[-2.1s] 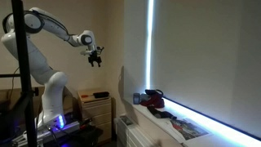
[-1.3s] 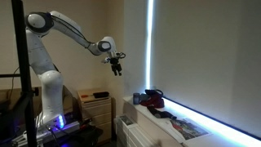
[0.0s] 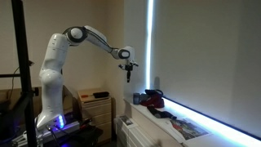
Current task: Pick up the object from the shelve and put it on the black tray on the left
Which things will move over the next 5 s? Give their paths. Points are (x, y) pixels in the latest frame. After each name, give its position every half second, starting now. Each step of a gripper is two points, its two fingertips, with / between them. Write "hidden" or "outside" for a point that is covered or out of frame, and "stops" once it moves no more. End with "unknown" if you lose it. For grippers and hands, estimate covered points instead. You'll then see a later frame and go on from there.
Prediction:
blue box: (136, 98) (136, 98) (136, 98) (136, 98) (136, 98) (136, 98) (136, 98) (136, 98) (136, 99) (136, 99) (129, 93)
gripper: (129, 83)/(129, 81) (130, 88)/(132, 85) (132, 94)/(136, 91) (134, 96)/(138, 93) (134, 97)/(139, 94) (134, 98)/(139, 96) (133, 99)/(138, 97) (134, 99)/(139, 97) (134, 99)/(139, 97) (135, 99)/(139, 97) (134, 92)/(136, 92)

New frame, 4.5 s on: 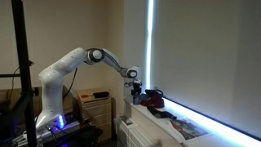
blue box: (136, 99) (129, 93) (122, 87) (115, 84) (109, 85) (98, 82) (97, 82) (96, 88) (97, 89) (98, 91) (99, 92)
gripper: (134, 99)/(139, 97) (134, 92)/(136, 91) (126, 86)/(126, 86) (117, 83)/(116, 82) (110, 85)/(108, 84) (100, 81)/(97, 80) (100, 82)/(97, 82) (99, 87)/(96, 87) (100, 88)/(97, 87) (100, 90)/(97, 89) (101, 92)/(98, 91)

